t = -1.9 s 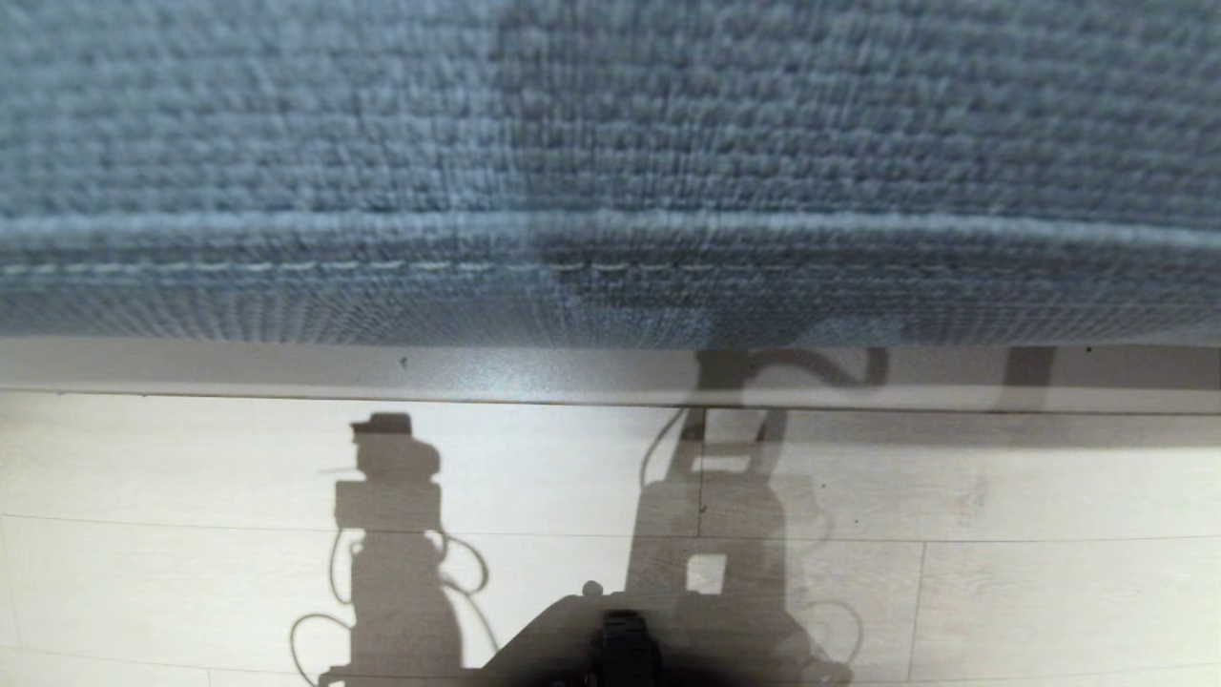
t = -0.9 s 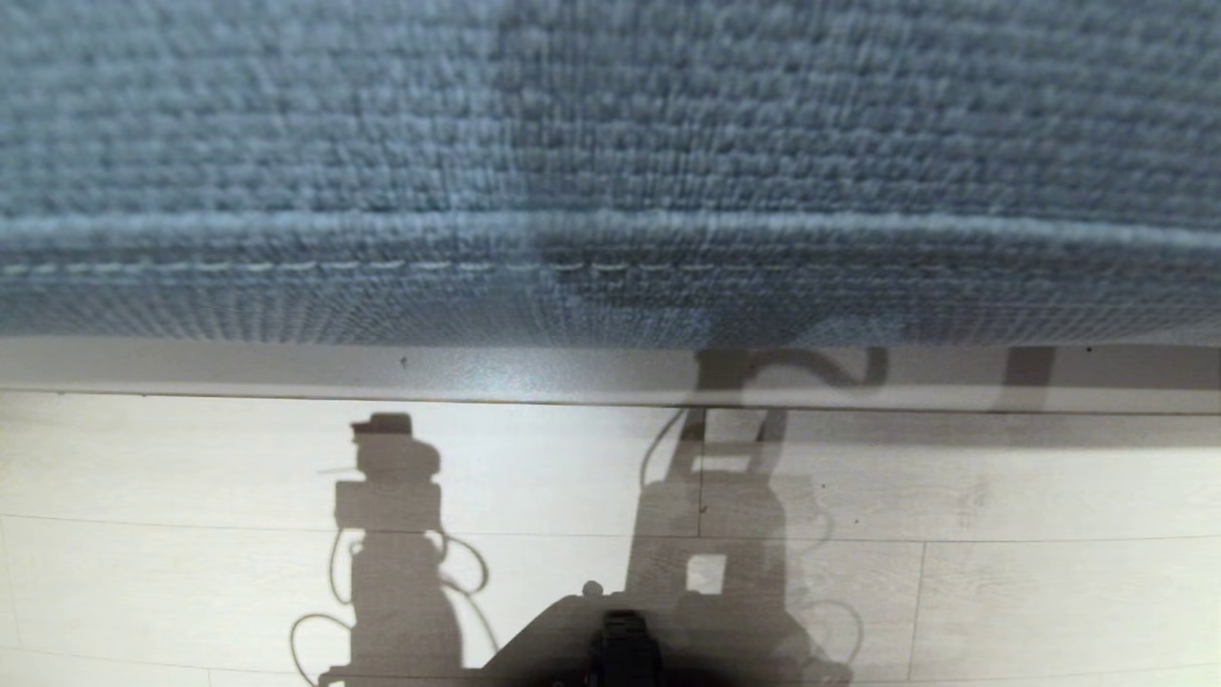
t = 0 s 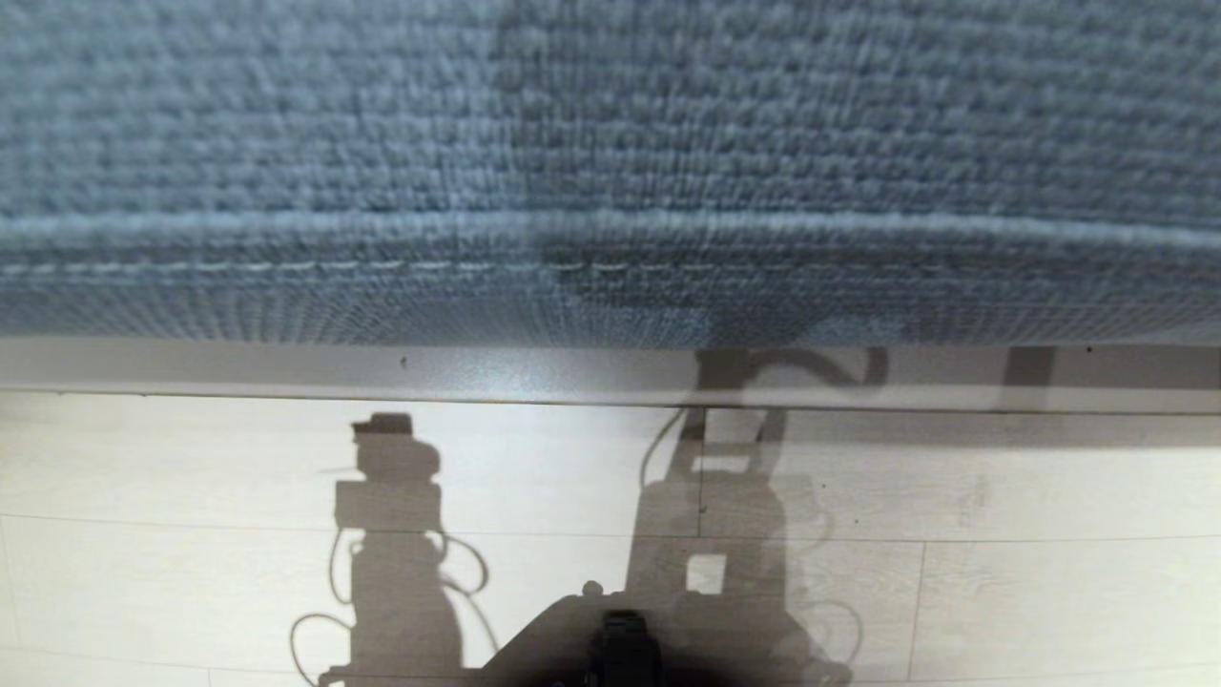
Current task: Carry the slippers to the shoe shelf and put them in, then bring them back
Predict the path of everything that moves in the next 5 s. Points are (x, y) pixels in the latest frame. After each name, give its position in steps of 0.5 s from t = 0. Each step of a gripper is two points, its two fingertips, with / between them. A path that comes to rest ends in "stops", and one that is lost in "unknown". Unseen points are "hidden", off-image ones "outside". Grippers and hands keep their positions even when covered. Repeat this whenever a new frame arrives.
robot's right gripper: outside outside outside outside outside (1077, 595)/(1079, 593) (937, 529)/(940, 528) (820, 420)/(822, 420) (802, 334)/(805, 335) (788, 303)/(791, 303) (795, 274)/(798, 274)

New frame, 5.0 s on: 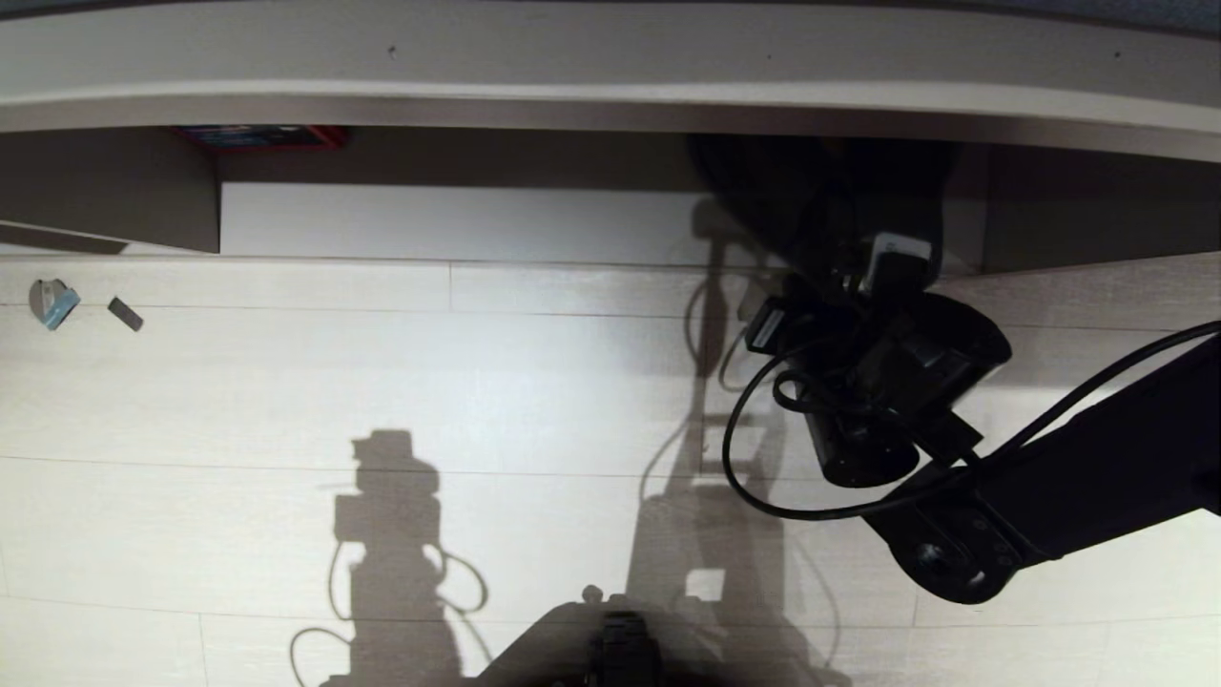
black slipper: (780, 197) (780, 197) (781, 195) (784, 190) (793, 177) (804, 162) (814, 147) (811, 135) (802, 128) (820, 127) (832, 130)
black slipper: (899, 170) (899, 170) (900, 168) (902, 165) (904, 157) (907, 148) (908, 140) (907, 132) stops
robot's right gripper: (795, 274)/(798, 274) (802, 240)/(805, 240) (823, 213)/(825, 214) (847, 189)/(849, 190) (863, 176)/(865, 178) (896, 153)/(898, 155) (881, 175)/(883, 177) (879, 157)/(881, 159) (859, 114)/(862, 116) (874, 142)/(876, 144) (884, 172)/(887, 174)

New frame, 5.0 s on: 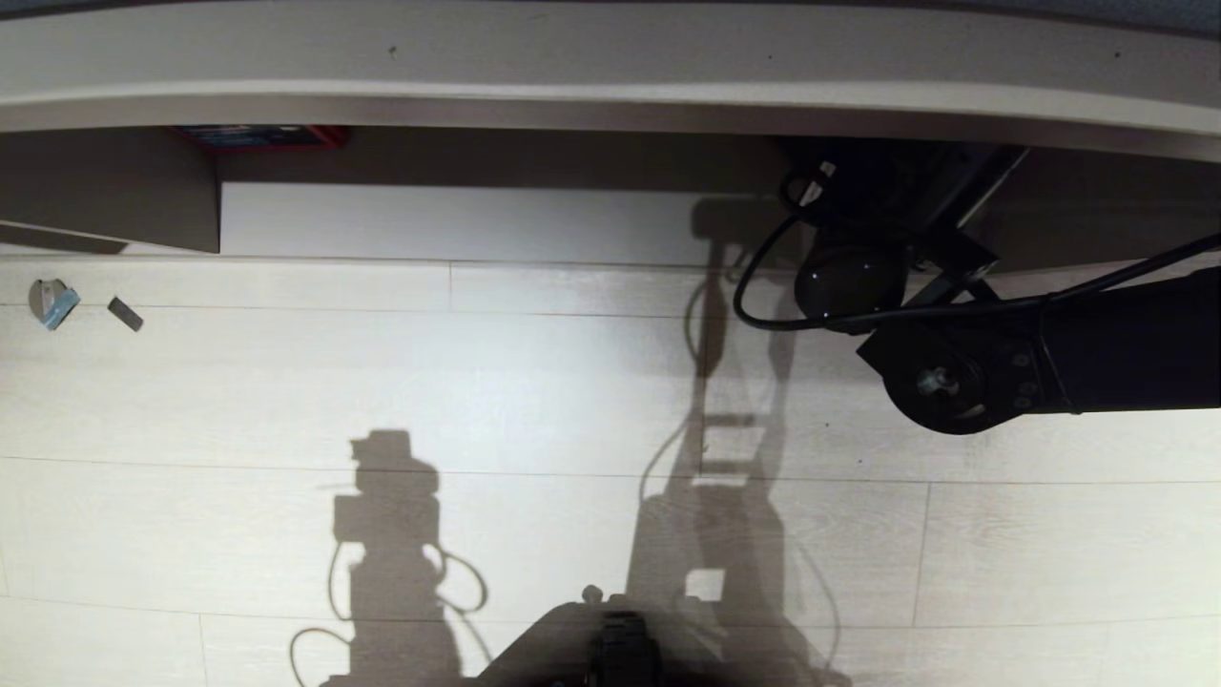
robot's right gripper: (884, 172)/(887, 174) (926, 170)/(929, 171) (903, 183)/(906, 184) (870, 201)/(873, 202) (864, 209)/(867, 210) (880, 192)/(883, 193) (890, 165)/(893, 167) (863, 203)/(866, 204) (854, 224)/(857, 225) (827, 233)/(829, 234) (785, 229)/(787, 231)

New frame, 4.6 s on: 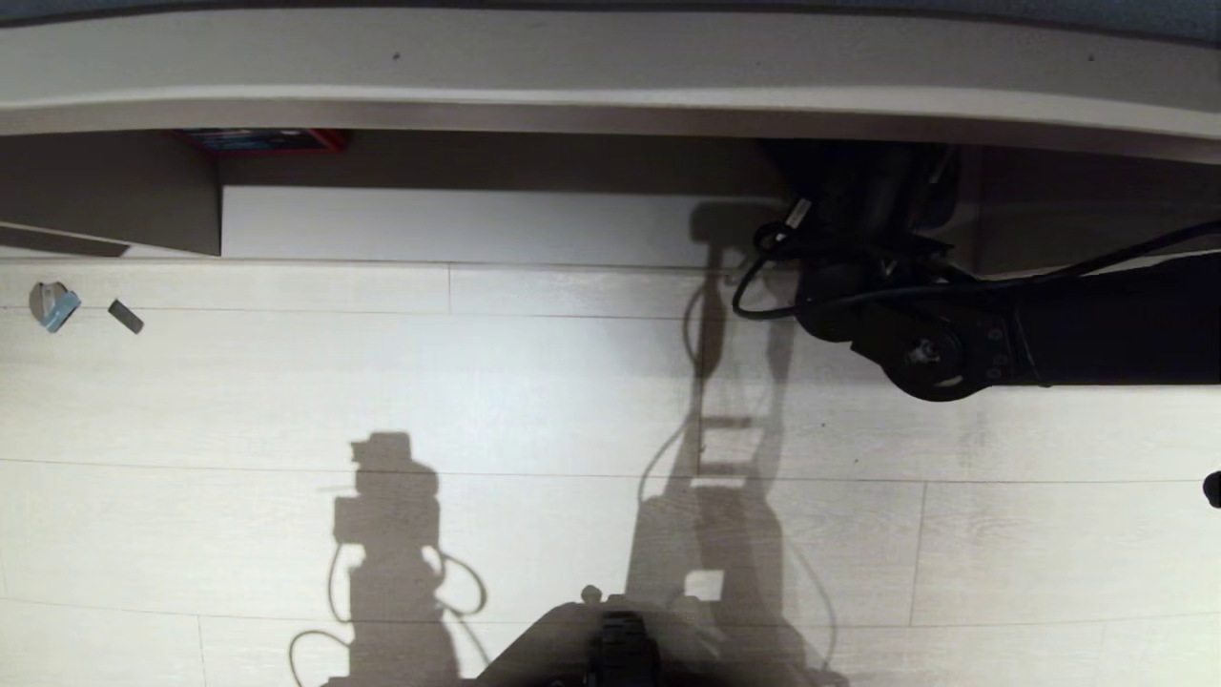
black slipper: (816, 134) (807, 134) (798, 134) (790, 134) (791, 135) (793, 136) (794, 138) (792, 143) (790, 145) stops
black slipper: (902, 130) (892, 130) (882, 130) (872, 130) (877, 131) (881, 132) stops
robot's right gripper: (816, 236)/(818, 237) (783, 224)/(785, 225) (760, 218)/(762, 219) (775, 194)/(777, 196) (810, 163)/(813, 165) (810, 197)/(812, 199) (848, 189)/(850, 190) (878, 208)/(880, 209) (910, 177)/(912, 178) (891, 177)/(894, 179) (856, 212)/(859, 213)

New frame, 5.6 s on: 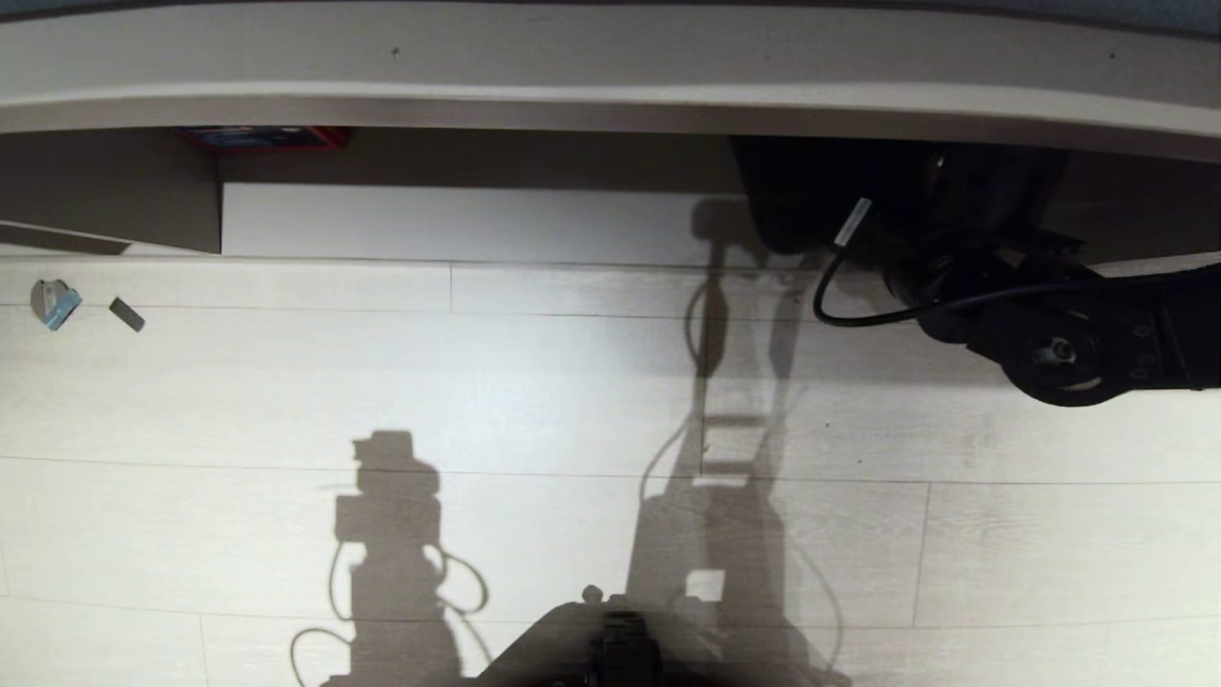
robot's right gripper: (874, 209)/(877, 210) (891, 193)/(894, 194) (873, 209)/(876, 209) (856, 240)/(873, 240) (841, 233)/(917, 225) (835, 193)/(932, 184) (819, 156)/(920, 152) (809, 121)/(911, 123) (811, 105)/(883, 109) (844, 95)/(847, 95) (838, 131)/(841, 131)

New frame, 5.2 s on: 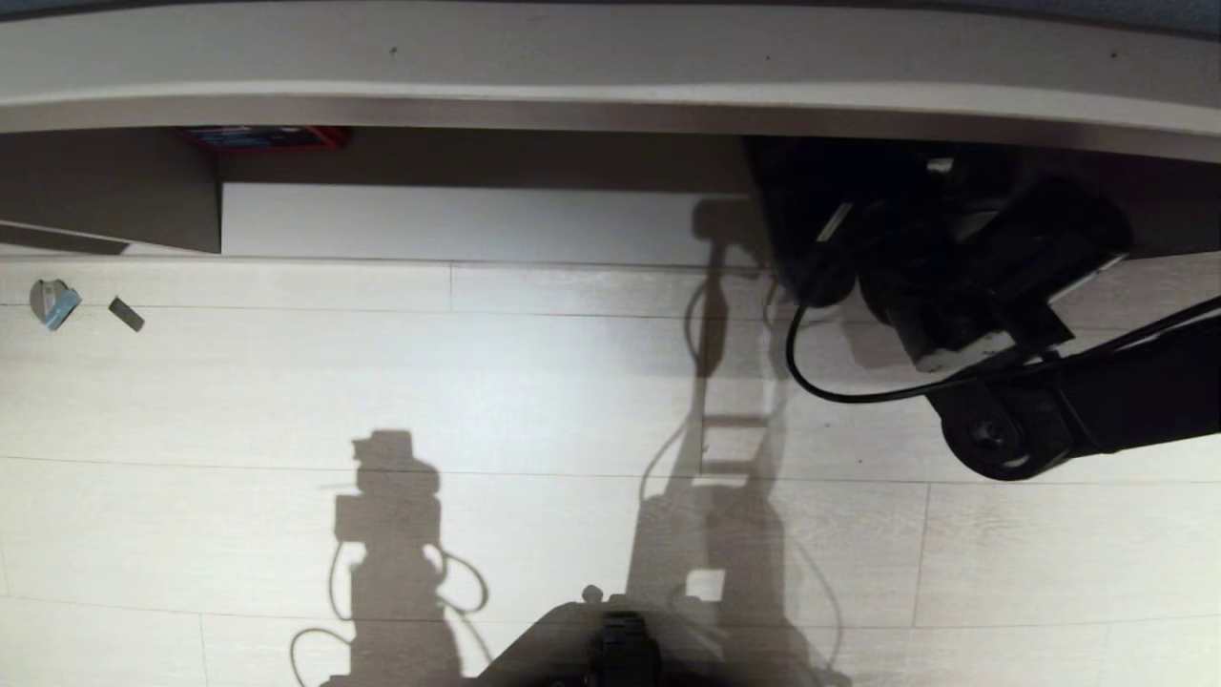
black slipper: (797, 168) (803, 238) (881, 341) (1092, 385) (1165, 458) (1152, 559) (1139, 660) (1116, 685) stops
black slipper: (891, 160) (921, 226) (1020, 324) hidden hidden hidden (1219, 668) (1219, 677) stops
robot's right gripper: (843, 143)/(846, 143) (846, 219)/(850, 218) (914, 318)/(917, 317) (1176, 389)/(1178, 388) outside outside outside outside stops

